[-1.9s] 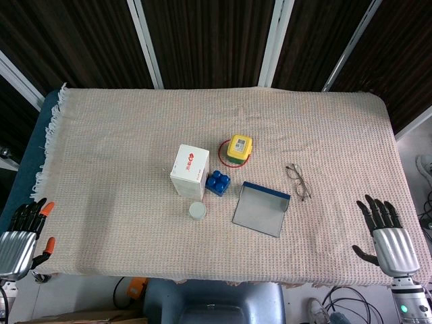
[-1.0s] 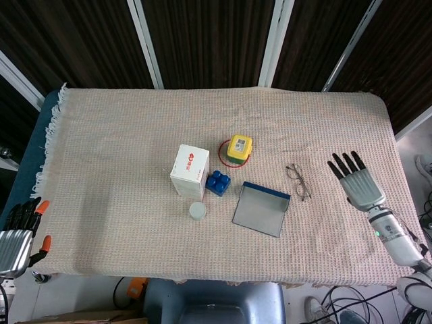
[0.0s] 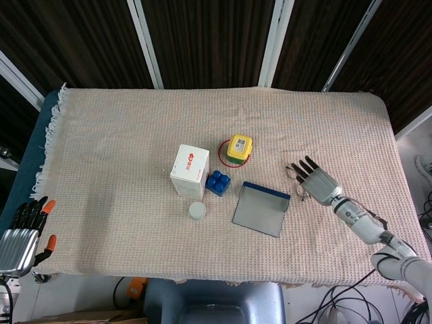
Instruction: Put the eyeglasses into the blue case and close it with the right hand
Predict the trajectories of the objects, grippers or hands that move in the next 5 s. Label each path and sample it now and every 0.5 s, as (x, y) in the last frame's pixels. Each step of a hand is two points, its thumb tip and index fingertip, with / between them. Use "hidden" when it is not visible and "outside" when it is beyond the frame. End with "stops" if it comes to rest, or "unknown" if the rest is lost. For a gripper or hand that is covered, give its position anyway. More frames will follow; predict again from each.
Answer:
wire-frame eyeglasses: (298, 182) (298, 182) (307, 183) (313, 185) (309, 183) (303, 179) (281, 185) (263, 196) (252, 206) (255, 209) (256, 210)
right robot hand: (304, 185)/(297, 178) (302, 186)/(295, 181) (310, 186)/(304, 182) (315, 186)/(310, 182) (312, 185)/(306, 180) (306, 181)/(301, 177) (286, 187)/(282, 182) (266, 199)/(261, 197) (253, 210)/(247, 212) (256, 211)/(251, 215) (257, 212)/(252, 215)

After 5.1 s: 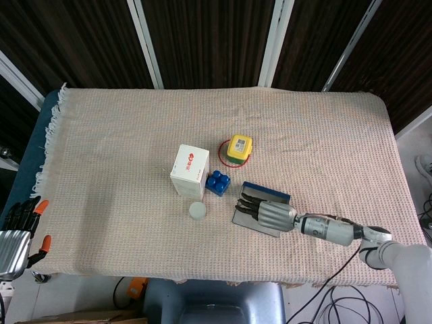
wire-frame eyeglasses: (257, 210) (257, 211) (255, 211) (255, 211) (255, 211) (255, 211) (256, 209) (257, 203) stops
right robot hand: (257, 212)/(252, 215) (258, 212)/(250, 217) (262, 213)/(252, 217) (266, 213)/(258, 209) (264, 212)/(257, 208) (261, 213)/(254, 207) (261, 211)/(255, 204) (262, 204)/(256, 198) (265, 201)/(258, 193) (270, 209)/(258, 196) (273, 231)/(256, 210)

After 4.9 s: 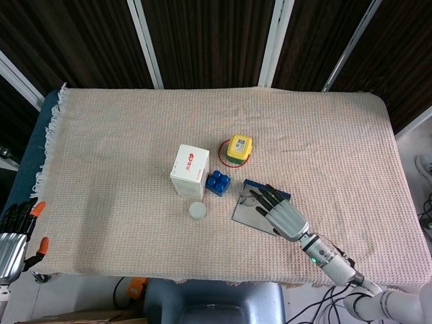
wire-frame eyeglasses: (259, 200) (259, 200) (259, 200) (259, 197) (261, 193) (262, 191) (262, 191) (261, 190) (257, 188) (257, 187) (259, 193)
blue glasses case with grey lining: (261, 207) (261, 207) (261, 207) (263, 203) (266, 198) (267, 194) (267, 194) (266, 194) (262, 190) (260, 187) (261, 191)
right robot hand: (274, 229)/(257, 208) (270, 238)/(252, 217) (269, 236)/(253, 216) (278, 228)/(263, 207) (290, 212)/(279, 191) (293, 202)/(282, 181) (287, 209)/(276, 189) (283, 212)/(271, 194) (280, 206)/(270, 192) (277, 201)/(268, 190) (276, 205)/(269, 193)

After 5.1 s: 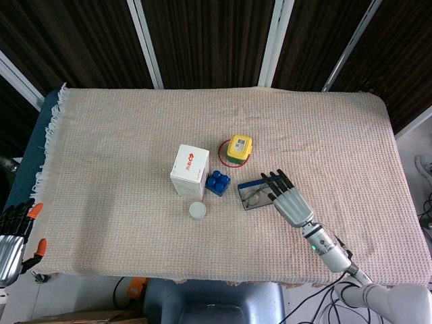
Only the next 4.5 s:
wire-frame eyeglasses: (260, 194) (262, 202) (258, 206) (258, 205) hidden hidden hidden hidden hidden hidden
blue glasses case with grey lining: (261, 192) (263, 201) (260, 204) (259, 202) (257, 195) stops
right robot hand: (276, 207)/(269, 194) (277, 210)/(271, 199) (274, 213)/(268, 202) (272, 206)/(267, 195) (267, 190)/(263, 179) (264, 188)/(258, 173) (267, 191)/(252, 168) (270, 197)/(252, 173) (263, 195)/(250, 179) (265, 198)/(247, 177)

